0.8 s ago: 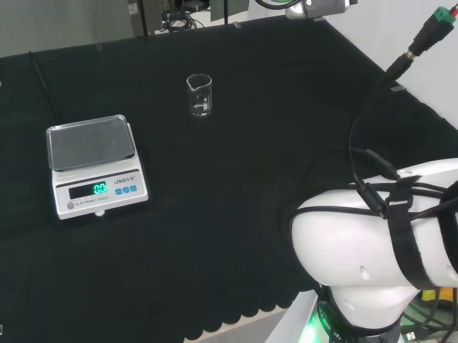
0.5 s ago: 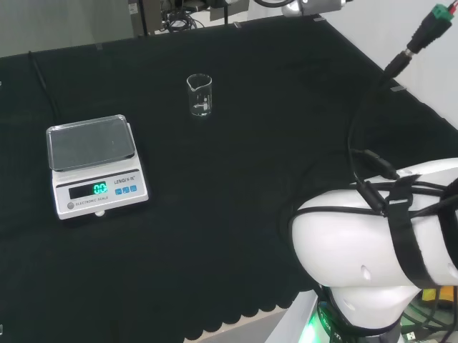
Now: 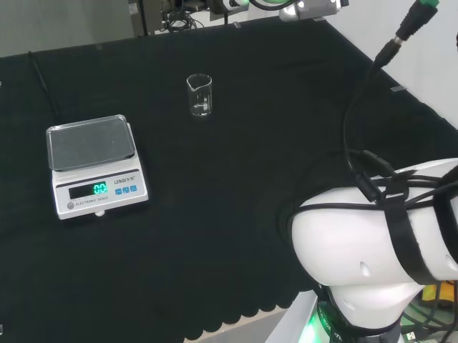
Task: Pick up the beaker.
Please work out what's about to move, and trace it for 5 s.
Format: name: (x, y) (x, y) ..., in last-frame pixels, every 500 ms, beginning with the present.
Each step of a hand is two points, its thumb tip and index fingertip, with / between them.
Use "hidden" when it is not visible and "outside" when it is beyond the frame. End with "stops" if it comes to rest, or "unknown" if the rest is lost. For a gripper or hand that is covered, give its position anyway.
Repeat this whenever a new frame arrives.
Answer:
white and black robot hand: (214, 11)/(283, 19) outside (198, 34)/(250, 39) (186, 48)/(234, 49) (178, 62)/(223, 62) (182, 73)/(225, 74) (180, 82)/(222, 83) (180, 92)/(220, 90) (185, 99)/(220, 96) (190, 107)/(221, 101) (195, 113)/(221, 105)

